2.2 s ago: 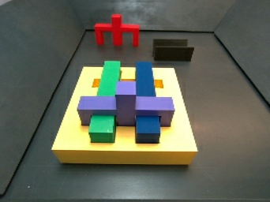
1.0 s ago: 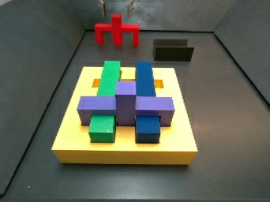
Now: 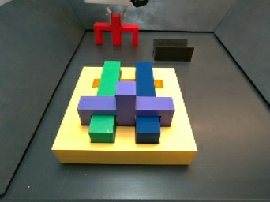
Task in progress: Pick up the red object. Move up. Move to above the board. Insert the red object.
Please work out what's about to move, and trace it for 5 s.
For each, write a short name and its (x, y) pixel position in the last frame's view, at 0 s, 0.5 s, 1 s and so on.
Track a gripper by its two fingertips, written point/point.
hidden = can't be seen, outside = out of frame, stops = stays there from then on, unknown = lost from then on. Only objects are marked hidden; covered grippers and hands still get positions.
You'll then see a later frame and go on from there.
red three-pronged block: (116, 30) (117, 29) (118, 28) (119, 27) (120, 9) hidden hidden hidden hidden (130, 0) (131, 24)
robot gripper: (111, 24)/(121, 25) (111, 23)/(122, 24) (112, 23)/(123, 23) (114, 21)/(125, 22) outside outside outside outside outside outside (120, 19)/(143, 21)

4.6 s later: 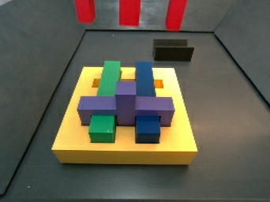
red three-pronged block: (130, 0) (131, 30) (131, 50) (132, 53) (131, 56) (130, 59) (130, 61) (132, 60) (130, 63) (129, 66) (128, 71)
robot gripper: outside (120, 19)/(143, 21) (121, 42)/(143, 44) (122, 46)/(143, 47) (122, 49)/(142, 51) (121, 53)/(142, 54) (121, 54)/(142, 56) (122, 54)/(143, 55) (121, 56)/(141, 58) (119, 59)/(139, 61) (119, 65)/(139, 66)

